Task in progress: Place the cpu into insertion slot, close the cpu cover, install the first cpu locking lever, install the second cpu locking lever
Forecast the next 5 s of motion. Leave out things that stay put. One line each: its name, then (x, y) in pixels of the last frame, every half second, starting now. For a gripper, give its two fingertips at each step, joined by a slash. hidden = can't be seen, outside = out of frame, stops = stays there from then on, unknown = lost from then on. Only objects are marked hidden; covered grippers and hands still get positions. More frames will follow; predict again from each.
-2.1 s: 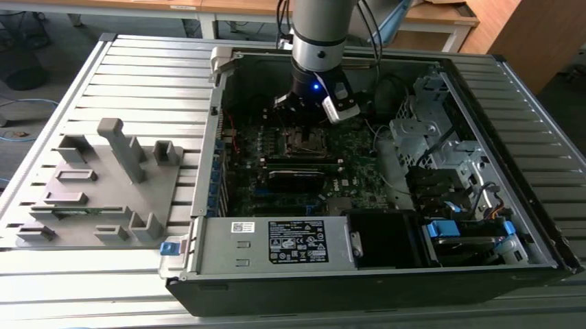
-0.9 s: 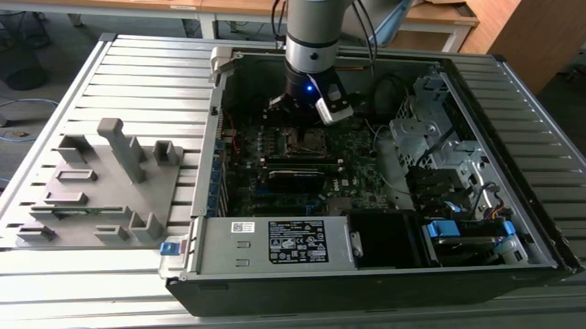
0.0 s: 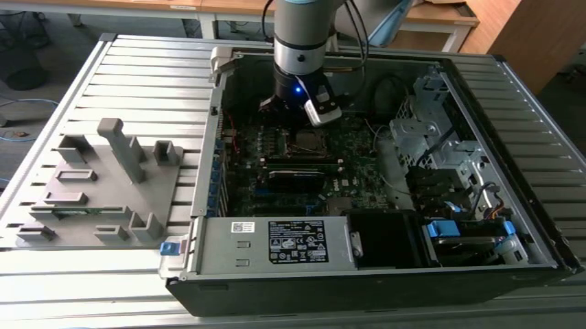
gripper: (292, 142)/(292, 142) (291, 143)/(291, 143) (290, 143)/(289, 143) (289, 144)/(289, 144) (290, 143)/(289, 143) (290, 138)/(290, 138) (291, 138)/(291, 138) (296, 138)/(296, 138) (303, 138)/(302, 138) stops

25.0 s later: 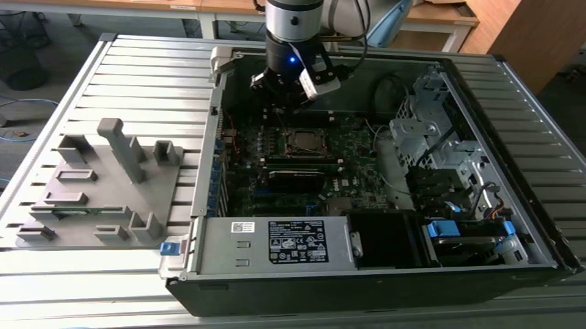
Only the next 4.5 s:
gripper: (287, 123)/(287, 123) (287, 123)/(286, 123) (287, 123)/(286, 123) (286, 123)/(285, 123) (284, 123)/(284, 123) (281, 123)/(280, 123) (277, 123)/(277, 123) (275, 123)/(274, 123) (274, 120)/(274, 120) (271, 119)/(271, 119)

